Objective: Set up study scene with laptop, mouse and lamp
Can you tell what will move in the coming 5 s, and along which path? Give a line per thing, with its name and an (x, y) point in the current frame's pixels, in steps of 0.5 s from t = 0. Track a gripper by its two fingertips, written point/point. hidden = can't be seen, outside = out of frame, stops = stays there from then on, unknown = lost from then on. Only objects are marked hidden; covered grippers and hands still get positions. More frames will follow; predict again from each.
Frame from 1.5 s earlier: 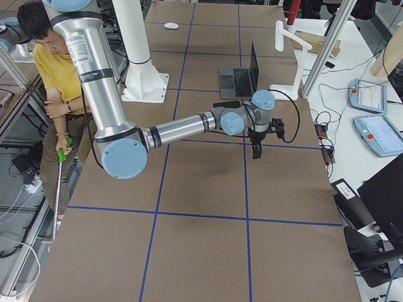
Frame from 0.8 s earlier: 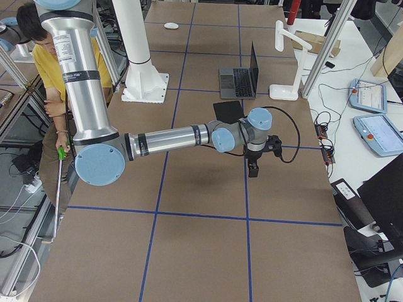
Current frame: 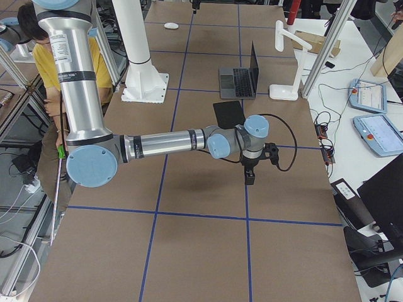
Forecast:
robot's left gripper: (198, 12)/(195, 16) (188, 10)/(184, 14) (184, 11)/(180, 15) (179, 17)/(176, 22) (175, 20)/(171, 25) (173, 22)/(169, 27) (171, 24)/(167, 30) (170, 22)/(167, 28) (170, 23)/(166, 29) stops
robot's right gripper: (244, 166)/(247, 183) (229, 188)/(231, 209) (207, 209)/(207, 231) (204, 211)/(204, 233) (206, 210)/(206, 233) (205, 211)/(206, 233) (205, 211)/(205, 233) (206, 210)/(206, 233) stops

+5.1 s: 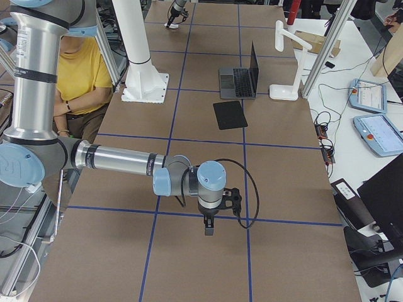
white computer mouse: (171, 26) (173, 28) (175, 30) (177, 33) (188, 42) (200, 50) (211, 58) (219, 69) (225, 84) (230, 97) (227, 105)
robot's left gripper: (169, 25)/(167, 29) (167, 25)/(165, 28) (167, 26)/(165, 29) (174, 33)/(172, 37) (186, 44)/(185, 48) (198, 47)/(197, 51) (206, 55)/(206, 60) (216, 69)/(217, 75) (224, 86)/(226, 92) (223, 100)/(225, 107) (222, 106)/(223, 112)
robot's right gripper: (208, 209)/(208, 231) (208, 209)/(209, 231) (208, 209)/(208, 231) (207, 211)/(207, 233) (207, 212)/(207, 234) (207, 212)/(207, 234) (207, 212)/(207, 234) (206, 213)/(206, 235) (206, 214)/(205, 237) (204, 217)/(203, 240) (205, 217)/(203, 240)

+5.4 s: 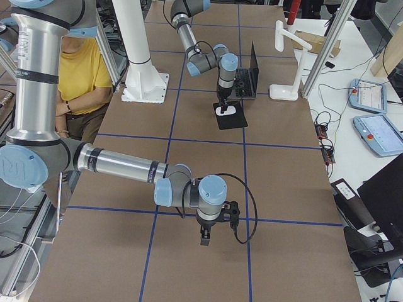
robot's left gripper: (220, 106)/(222, 114) (220, 106)/(222, 114) (220, 103)/(222, 113) (219, 90)/(219, 99) (229, 60)/(227, 67) (238, 27)/(234, 32) (235, 1)/(231, 6) outside outside outside outside
robot's right gripper: (205, 217)/(204, 240) (205, 218)/(204, 240) (207, 218)/(206, 240) (208, 217)/(207, 240) (208, 217)/(208, 240) (211, 215)/(211, 238) (219, 202)/(219, 225) (222, 186)/(221, 208) stops

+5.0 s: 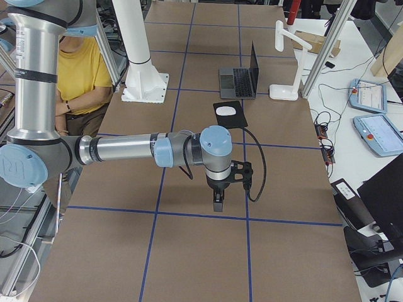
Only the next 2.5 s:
robot's right gripper: (221, 187)/(220, 209) (219, 190)/(218, 212) (217, 194)/(215, 216) stops

